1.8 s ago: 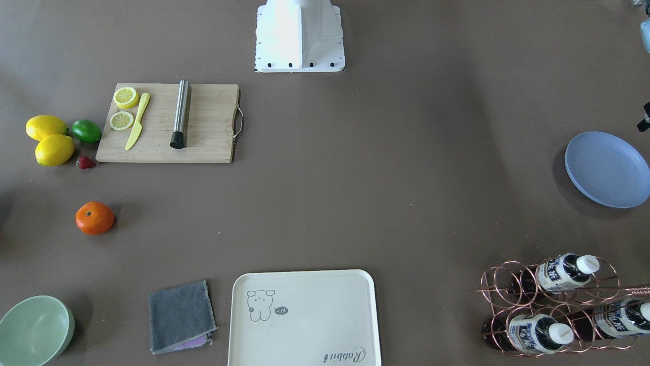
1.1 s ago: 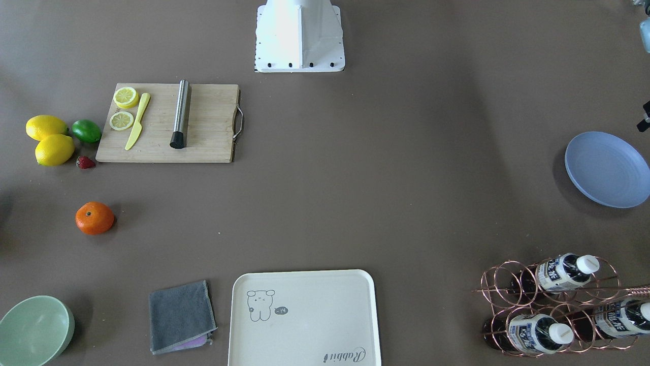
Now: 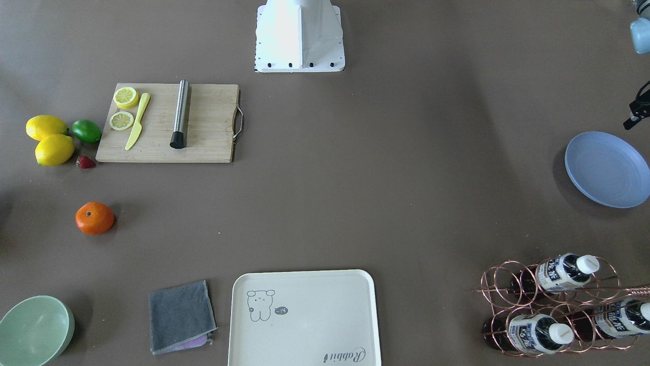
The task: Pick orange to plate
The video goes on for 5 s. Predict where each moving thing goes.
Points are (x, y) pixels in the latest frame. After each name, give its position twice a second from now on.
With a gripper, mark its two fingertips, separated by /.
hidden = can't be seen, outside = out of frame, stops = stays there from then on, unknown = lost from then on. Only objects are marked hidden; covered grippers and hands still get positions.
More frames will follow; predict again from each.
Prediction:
blue plate: (608, 170) (608, 170) (608, 170) (608, 170) (608, 170) (608, 170) (608, 170) (606, 170) (599, 169) (591, 168) (548, 169)
robot's left gripper: outside/(627, 128) outside/(628, 128) outside/(628, 128) outside/(628, 127) outside/(628, 128) outside/(629, 129) outside/(638, 154) outside/(639, 167) outside/(625, 169) (643, 176)/(630, 174) (607, 179)/(605, 179)

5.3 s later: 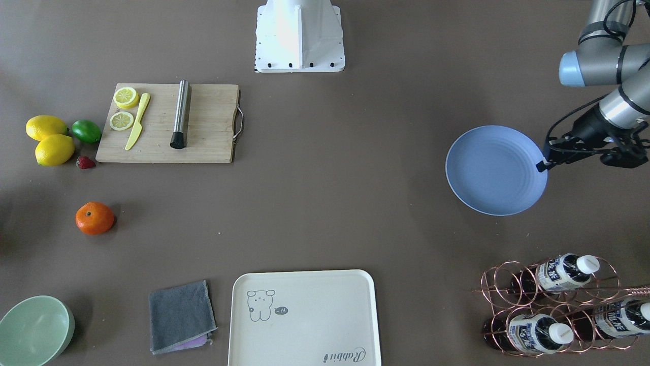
blue plate: (497, 170) (433, 161) (370, 153) (307, 144) (302, 146) stops
orange: (94, 218) (94, 218) (94, 218) (94, 218) (132, 204) (172, 190) (220, 171) (280, 145) (297, 138) stops
robot's left gripper: (539, 170)/(538, 170) (433, 165)/(432, 165) (363, 149)/(362, 149) (345, 141)/(344, 141) (346, 139)/(339, 138) (378, 142)/(356, 139) (460, 157)/(437, 153) (493, 164)/(468, 160) (495, 164)/(470, 160) (494, 163)/(469, 159) (512, 158)/(488, 153)
robot's right gripper: outside (68, 182)/(28, 191) (100, 207)/(60, 215) (112, 219)/(73, 226) (114, 221)/(84, 226) (152, 207)/(122, 210) (251, 172)/(224, 170) (306, 146)/(280, 143) (312, 144)/(287, 141) (315, 147)/(282, 144) (255, 154)/(220, 151)

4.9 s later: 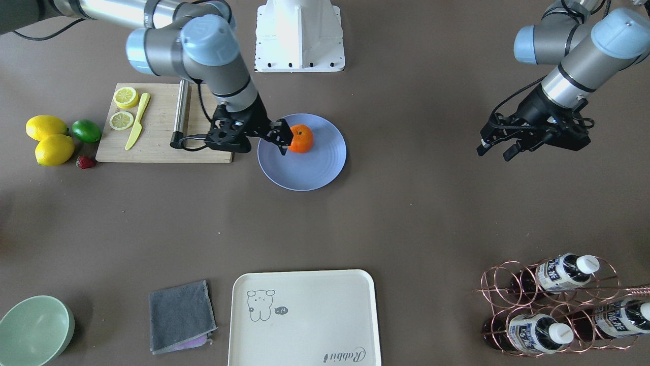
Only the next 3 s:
robot's left gripper: (504, 158)/(480, 153) (575, 156)/(548, 149) (646, 144)/(618, 136) outside/(628, 130) outside/(629, 130) outside/(641, 131) outside/(641, 128)
robot's right gripper: (280, 154)/(246, 150) (121, 152)/(82, 154) outside outside outside stops

